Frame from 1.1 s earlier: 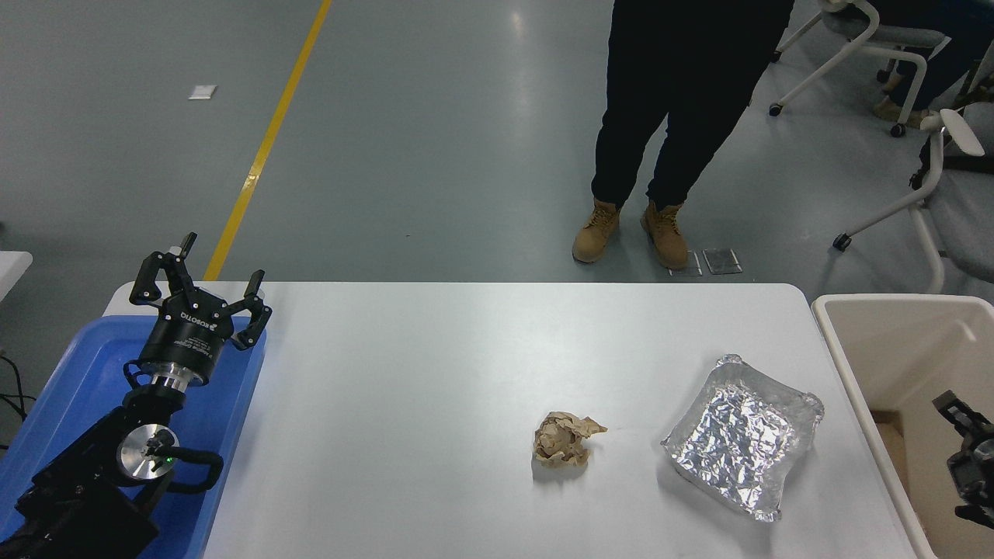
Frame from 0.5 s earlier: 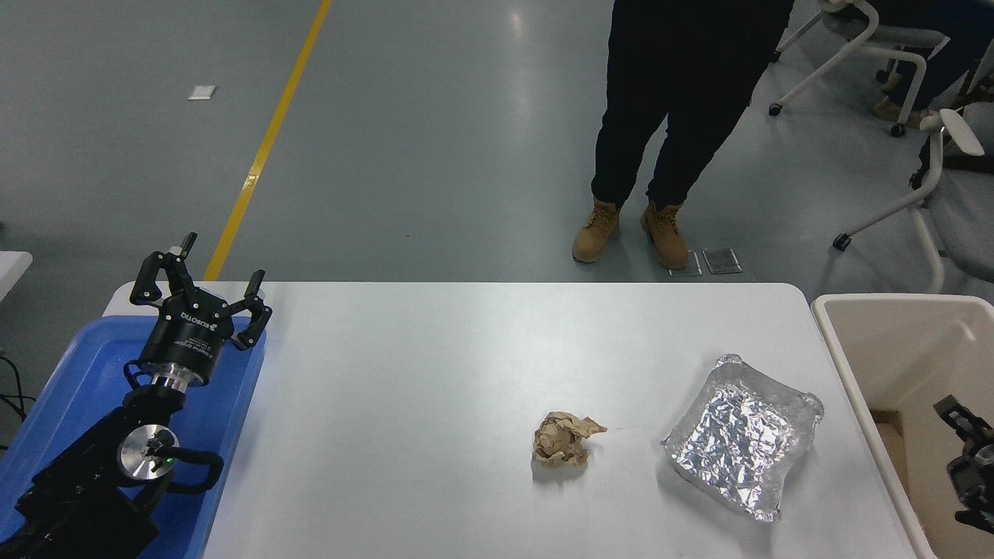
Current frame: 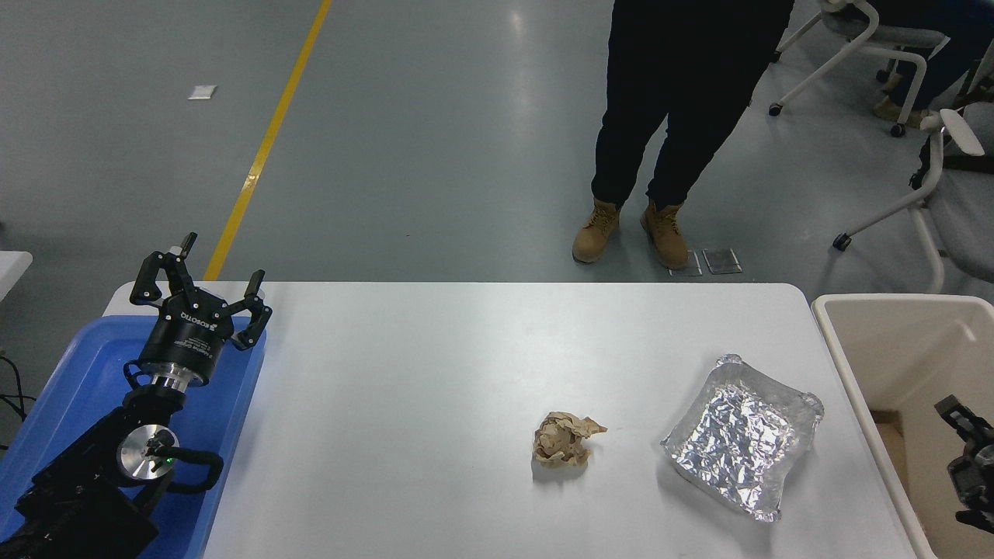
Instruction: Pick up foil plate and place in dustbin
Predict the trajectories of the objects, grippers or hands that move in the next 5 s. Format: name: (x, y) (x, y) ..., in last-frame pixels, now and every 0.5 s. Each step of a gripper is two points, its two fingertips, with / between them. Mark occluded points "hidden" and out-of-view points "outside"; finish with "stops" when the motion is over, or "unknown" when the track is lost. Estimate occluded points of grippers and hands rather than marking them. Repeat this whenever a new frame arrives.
right gripper: (938, 404)/(958, 517) (939, 384)/(959, 495) (932, 300)/(970, 402) (844, 177)/(940, 262) (787, 187)/(874, 232) (738, 206)/(826, 241) (737, 226)/(828, 258) (775, 312)/(861, 342) (802, 379)/(883, 417) (779, 409)/(851, 458) (775, 422)/(823, 463)

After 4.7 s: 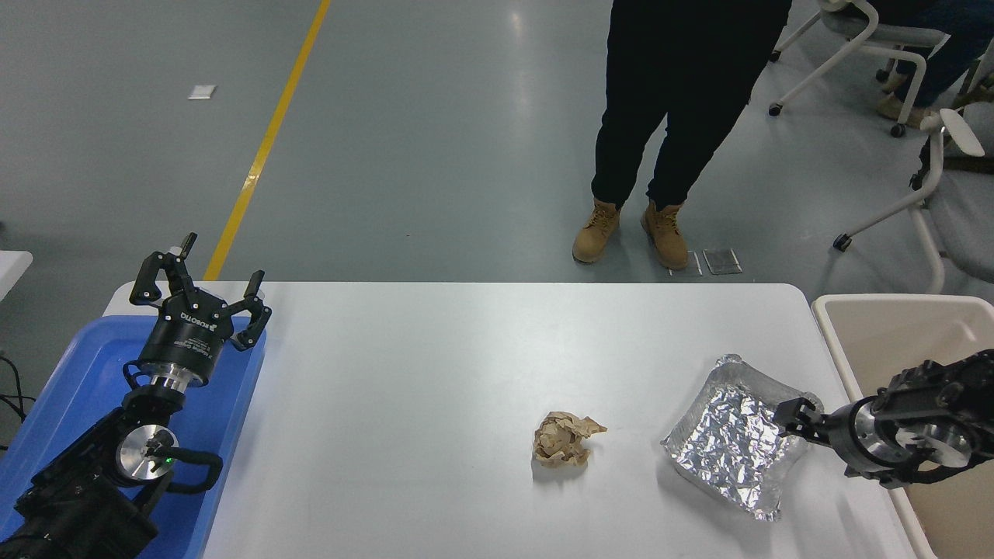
crinkled aluminium foil plate: (742, 436) (745, 444) (747, 434) (750, 340) (775, 205) (805, 159) (908, 173) (979, 241) (986, 361) (950, 441) (905, 491)
right gripper: (777, 419)/(845, 469) (775, 424)/(811, 459) (777, 408)/(786, 435) (798, 306)/(798, 335) (833, 182)/(823, 201) (864, 140)/(853, 153) outside outside outside outside outside

